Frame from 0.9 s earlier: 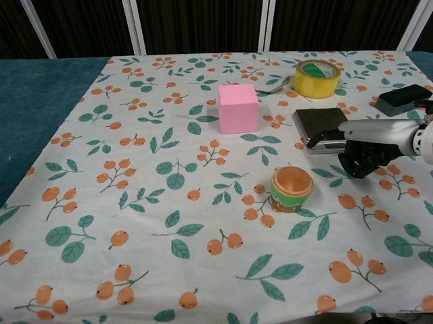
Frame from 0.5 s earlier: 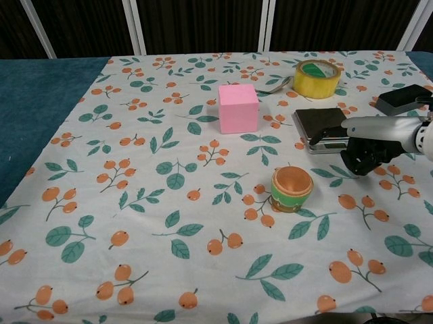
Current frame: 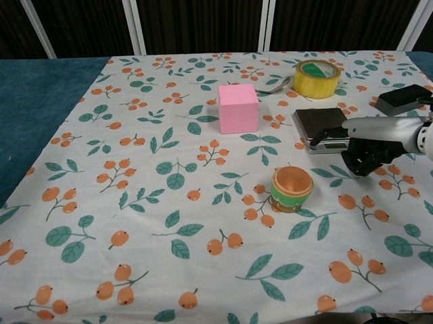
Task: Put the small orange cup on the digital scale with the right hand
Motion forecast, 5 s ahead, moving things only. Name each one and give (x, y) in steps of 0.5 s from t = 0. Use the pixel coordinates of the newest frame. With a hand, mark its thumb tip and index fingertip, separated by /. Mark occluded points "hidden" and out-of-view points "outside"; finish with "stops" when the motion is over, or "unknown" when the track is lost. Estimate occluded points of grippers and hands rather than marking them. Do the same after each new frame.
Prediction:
small orange cup with green band: (292, 189) (292, 189) (292, 189) (292, 189) (292, 189) (292, 189) (292, 189) (286, 186) (309, 127) (330, 107) (334, 110)
five-fingered robot hand: (354, 171)/(312, 144) (354, 173)/(312, 147) (354, 173)/(312, 148) (350, 159)/(315, 123) (350, 180)/(313, 115) (333, 213)/(286, 143) (305, 206)/(265, 146) (291, 201)/(263, 168) (310, 139)/(290, 114) (329, 117)/(313, 96) (334, 122)/(317, 97)

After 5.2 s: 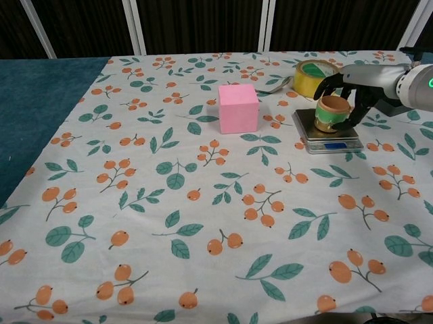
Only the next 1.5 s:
five-fingered robot hand: (334, 127)/(315, 98) (336, 118)/(316, 67) outside outside

